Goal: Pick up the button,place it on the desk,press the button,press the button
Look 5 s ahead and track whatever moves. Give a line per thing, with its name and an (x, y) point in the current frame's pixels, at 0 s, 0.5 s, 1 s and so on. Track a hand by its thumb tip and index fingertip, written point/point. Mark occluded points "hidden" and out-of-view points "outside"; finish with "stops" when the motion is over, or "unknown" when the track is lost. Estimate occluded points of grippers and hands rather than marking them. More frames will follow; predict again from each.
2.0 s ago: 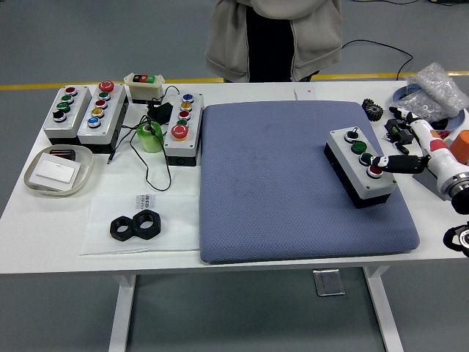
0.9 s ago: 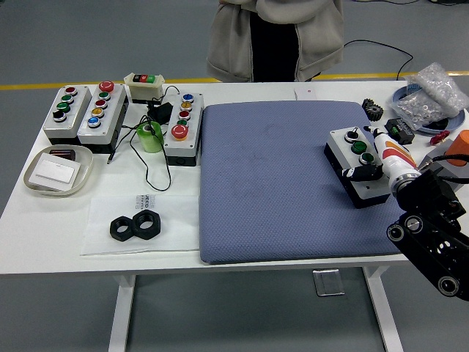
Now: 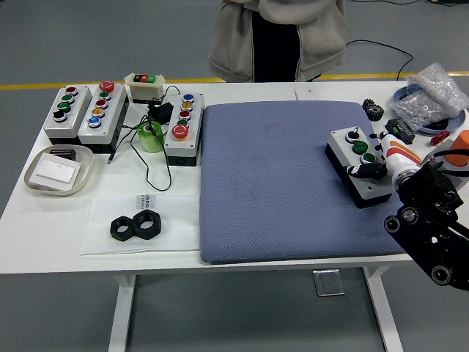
grey four-button control box: (361, 167) (362, 168) (359, 168) (341, 175) (328, 179) (327, 177) (334, 175) stops
white and black robot hand: (342, 169)/(369, 136) (345, 172)/(370, 140) (344, 175)/(364, 140) (334, 186)/(336, 146) (328, 194)/(314, 152) (331, 192)/(309, 153) (339, 190)/(317, 150) (343, 190)/(315, 150) (350, 186)/(315, 146) (345, 187)/(312, 144) (339, 185)/(308, 136)

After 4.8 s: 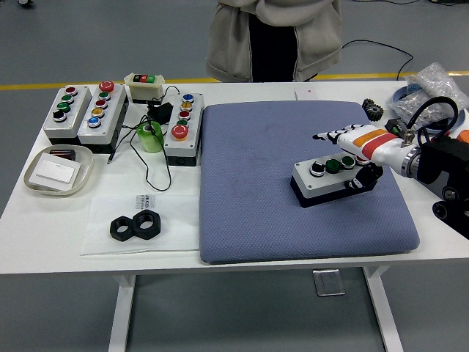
white and black robot hand: (345, 185)/(313, 137) (327, 186)/(297, 134) (317, 183)/(290, 129) (316, 171)/(295, 113) (351, 147)/(342, 96) (375, 151)/(366, 119) (378, 168)/(364, 148) (375, 175)/(362, 157) (374, 173)/(361, 156) (374, 178)/(361, 159) (370, 167)/(355, 149)

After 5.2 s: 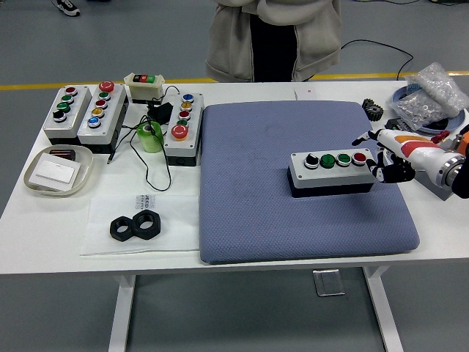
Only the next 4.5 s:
white and black robot hand: (369, 161)/(353, 144) (363, 171)/(347, 154) (359, 175)/(346, 156) (357, 174)/(345, 156) (360, 164)/(348, 127) (354, 115)/(363, 64) (371, 97)/(389, 52) (432, 99)/(426, 65) (444, 97)/(431, 70) (443, 96)/(429, 69)
person's hand: outside outside outside outside outside outside outside outside (292, 120)/(300, 133) (316, 162)/(320, 186)

